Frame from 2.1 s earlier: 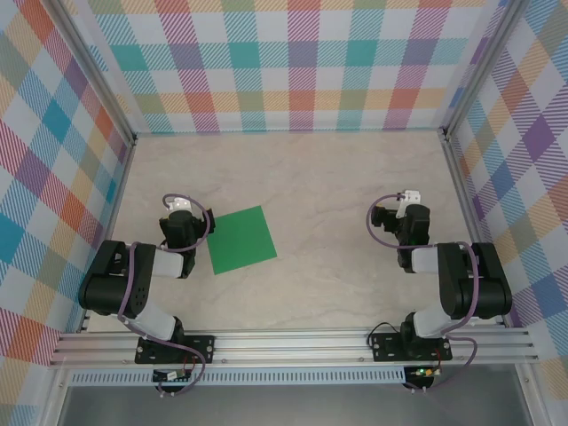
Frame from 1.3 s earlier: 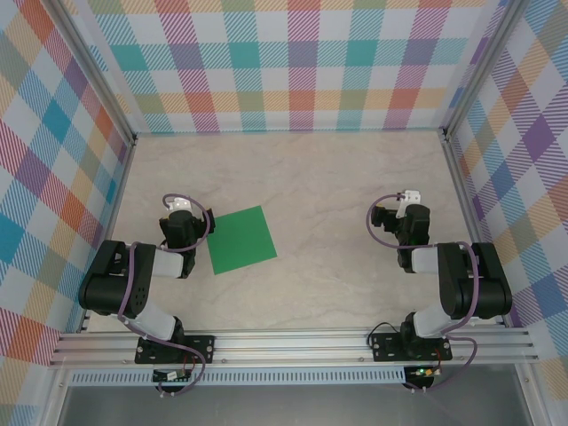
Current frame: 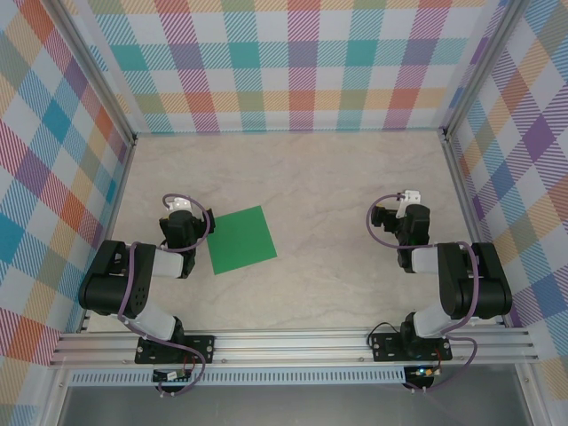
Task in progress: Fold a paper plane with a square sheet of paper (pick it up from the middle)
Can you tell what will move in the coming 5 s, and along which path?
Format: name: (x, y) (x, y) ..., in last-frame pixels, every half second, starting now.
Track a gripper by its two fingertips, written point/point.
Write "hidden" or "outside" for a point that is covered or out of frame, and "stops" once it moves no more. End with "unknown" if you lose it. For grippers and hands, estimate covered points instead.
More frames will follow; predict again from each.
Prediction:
green square sheet of paper: (239, 240) (239, 240) (239, 240) (239, 240) (239, 240) (239, 240) (239, 240) (242, 240) (284, 248) (298, 247) (302, 247)
robot's left gripper: (174, 216)/(204, 211) (174, 216)/(204, 211) (165, 208)/(196, 200) (139, 223)/(171, 207) (156, 244)/(189, 231) (159, 248)/(192, 236) (159, 250)/(192, 238) (160, 251)/(193, 239) (167, 249)/(199, 239) (175, 248)/(206, 239) (213, 256)/(236, 243)
robot's right gripper: (379, 205)/(408, 207) (374, 204)/(403, 204) (379, 191)/(409, 197) (357, 211)/(375, 226) (304, 240)/(328, 248) (249, 237)/(274, 241) (229, 226)/(252, 230) (228, 224)/(250, 228) (276, 234)/(299, 239) (282, 232)/(305, 237) (282, 244)/(305, 249)

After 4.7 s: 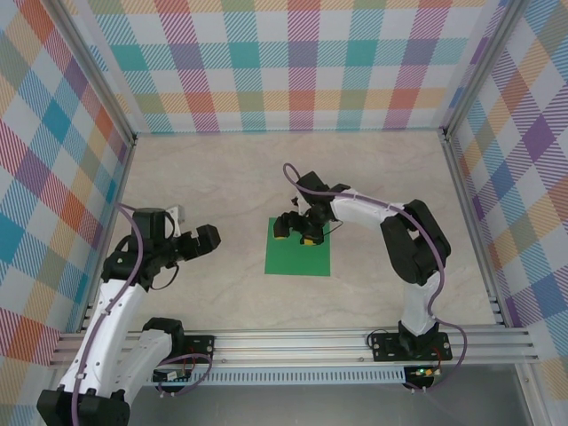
green square sheet of paper: (298, 247) (305, 247) (310, 248) stops
robot's left gripper: (188, 246)/(216, 236) (229, 258)/(253, 247) (261, 259)/(288, 254) (266, 252)/(294, 246) (252, 252)/(279, 242) (260, 259)/(285, 247) (261, 261)/(286, 249) (255, 255)/(280, 243) stops
robot's right gripper: (278, 237)/(301, 242) (284, 244)/(307, 248) (300, 243)/(325, 248) (316, 225)/(346, 228) (313, 231)/(343, 236) (304, 236)/(334, 239) (304, 237)/(335, 239) (298, 247)/(329, 249) (300, 256)/(330, 252) (296, 246)/(326, 243) (295, 244)/(325, 245)

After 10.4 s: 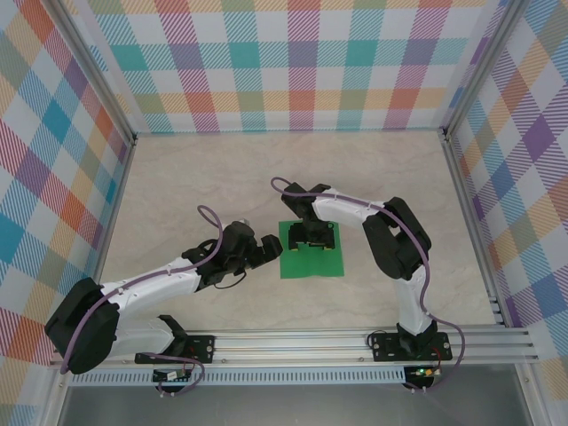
green square sheet of paper: (311, 248) (311, 249) (307, 252) (304, 255) (305, 255) (309, 257) (312, 260) stops
robot's left gripper: (252, 258)/(277, 247) (252, 258)/(277, 247) (248, 259)/(273, 246) (250, 260)/(274, 247) (258, 261)/(282, 248) (266, 260)/(289, 249) (270, 260)/(292, 251) (273, 258)/(289, 252) (283, 257)/(288, 255) (293, 255)/(294, 255) (299, 257)/(300, 256)
robot's right gripper: (298, 249)/(322, 249) (302, 249)/(317, 249) (295, 238)/(305, 239) (299, 243)/(309, 248) (309, 251)/(325, 259) (320, 257)/(341, 264) stops

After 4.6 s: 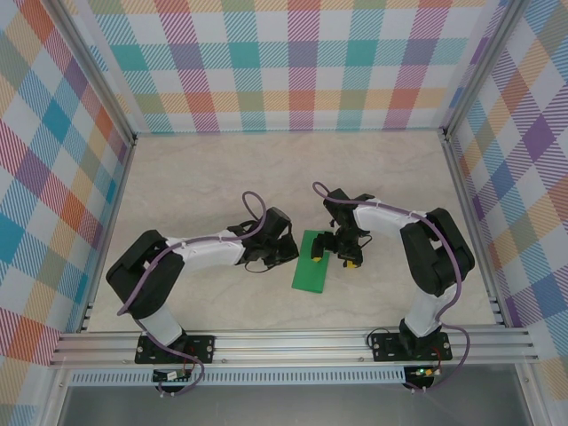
robot's left gripper: (294, 256)/(296, 255) (300, 257)/(301, 256) (305, 259)/(305, 259) stops
robot's right gripper: (319, 260)/(345, 266) (318, 260)/(345, 266) (319, 261)/(345, 266) (318, 260)/(345, 265) (324, 240)/(333, 244) (316, 252)/(319, 255) (319, 266)/(323, 268) (320, 267)/(324, 269) (319, 271)/(323, 274) (317, 270)/(322, 272) (318, 279)/(323, 281)

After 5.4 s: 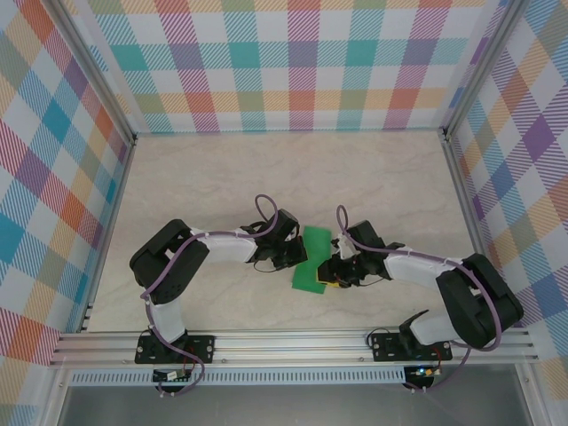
robot's right gripper: (316, 280)/(322, 282) (316, 283)/(322, 285) (315, 289)/(322, 291) (315, 288)/(321, 290) (313, 263)/(319, 265) (319, 268)/(325, 271) (318, 257)/(324, 259) (318, 242)/(323, 245) (320, 244)/(325, 248) (323, 236)/(329, 239) (325, 226)/(331, 229)

